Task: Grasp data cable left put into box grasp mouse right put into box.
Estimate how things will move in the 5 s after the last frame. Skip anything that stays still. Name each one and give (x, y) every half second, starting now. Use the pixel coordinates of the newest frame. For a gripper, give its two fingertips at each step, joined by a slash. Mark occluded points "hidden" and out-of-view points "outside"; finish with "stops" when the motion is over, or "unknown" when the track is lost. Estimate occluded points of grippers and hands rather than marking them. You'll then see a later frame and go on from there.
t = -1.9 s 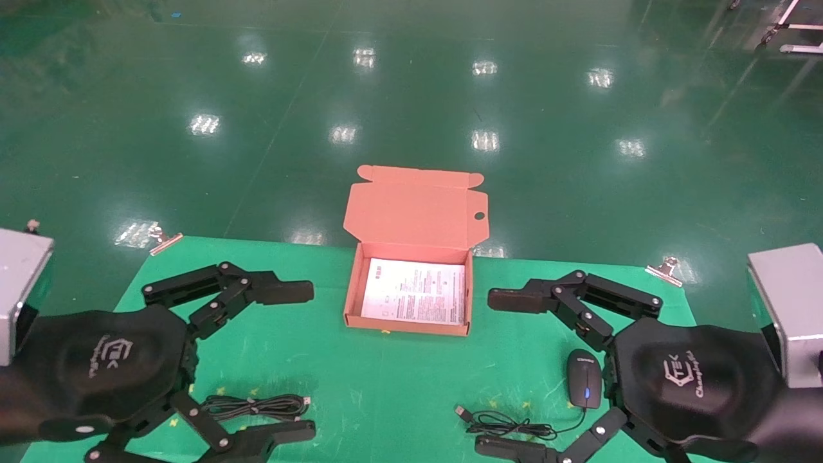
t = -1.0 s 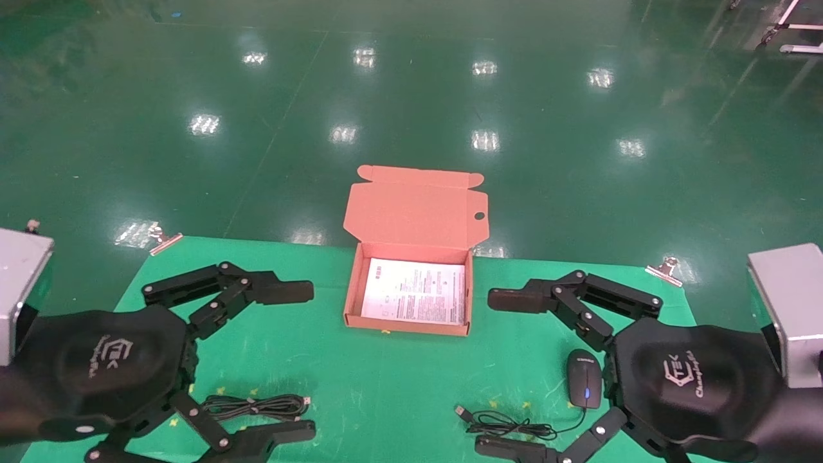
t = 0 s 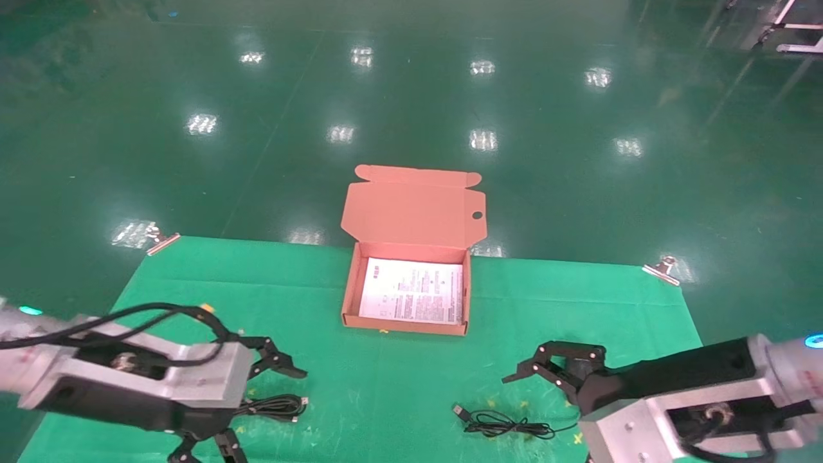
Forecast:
bundled black data cable: (255, 408) (255, 408) (255, 408) (255, 408) (255, 408) (255, 408) (255, 408) (255, 409) (250, 338) (249, 251) (257, 211)
black wired mouse: (567, 391) (567, 391) (567, 391) (567, 391) (567, 391) (567, 390) (566, 390) (565, 391) (550, 316) (520, 231) (484, 206)
robot's left gripper: outside/(299, 390) (250, 435)/(271, 376) (260, 440)/(271, 385) (259, 445)/(266, 393) (251, 442)/(259, 391) (253, 437)/(259, 389) (256, 432)/(260, 397) (259, 422)/(261, 408) (252, 378)/(253, 371) (254, 224)/(256, 218) (273, 142)/(273, 135)
robot's right gripper: outside/(516, 396) (568, 450)/(530, 394) (550, 452)/(519, 398) (538, 453)/(511, 401) (541, 446)/(514, 399) (539, 440)/(515, 395) (534, 435)/(517, 401) (527, 424)/(520, 412) (535, 352)/(534, 349) (499, 167)/(499, 164) (435, 84)/(435, 80)

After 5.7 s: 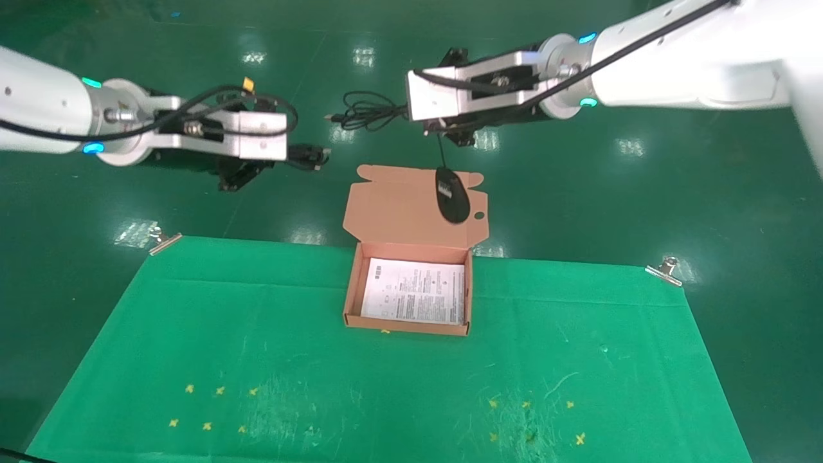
bundled black data cable: (269, 154) (249, 160) (228, 166) (208, 172) (208, 172) (208, 172) (285, 198) (356, 220) (383, 238) (404, 256) (403, 275)
black wired mouse: (432, 170) (411, 207) (389, 244) (368, 282) (384, 290) (400, 298) (409, 298) stops
robot's left gripper: (266, 163)/(266, 157) (216, 185)/(217, 179) (204, 182)/(204, 176) (204, 182)/(204, 176) (204, 182)/(204, 176) (209, 184)/(209, 178) (279, 205)/(279, 199) (355, 228)/(356, 223) (392, 248)/(392, 243) (403, 254)/(403, 248) (388, 245)/(390, 230)
robot's right gripper: (412, 118)/(411, 115) (382, 165)/(381, 161) (371, 211)/(370, 208) (367, 247)/(367, 244) (403, 271)/(403, 268) (407, 277)/(408, 272) (449, 248)/(453, 231) (530, 226)/(540, 187) (571, 226)/(586, 177) (577, 226)/(593, 175) (574, 219)/(591, 168)

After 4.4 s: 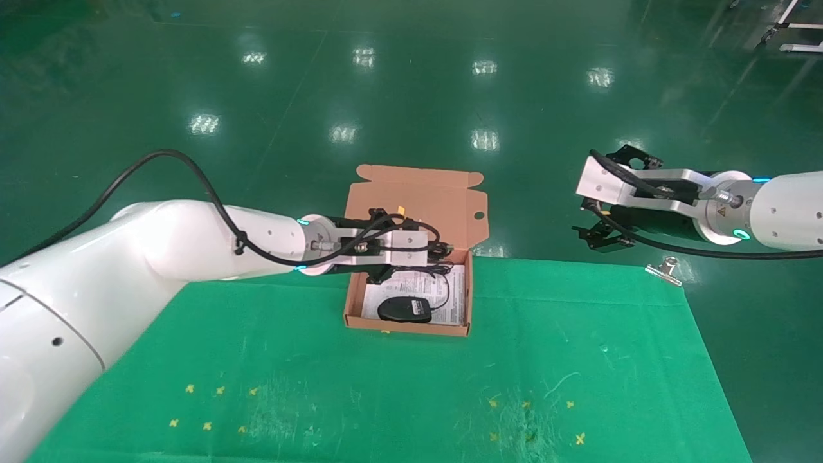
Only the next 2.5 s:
bundled black data cable: (404, 252) (403, 271) (401, 291) stops
robot's left gripper: (402, 254)/(403, 249) (396, 250)/(397, 238) (343, 215)/(345, 184) (328, 236)/(329, 192) (354, 290)/(346, 240) (369, 319)/(355, 265)
robot's right gripper: (576, 226)/(593, 175) (576, 223)/(592, 172) (561, 196)/(580, 143) (545, 218)/(564, 166) (510, 277)/(531, 227) (479, 321)/(500, 268)

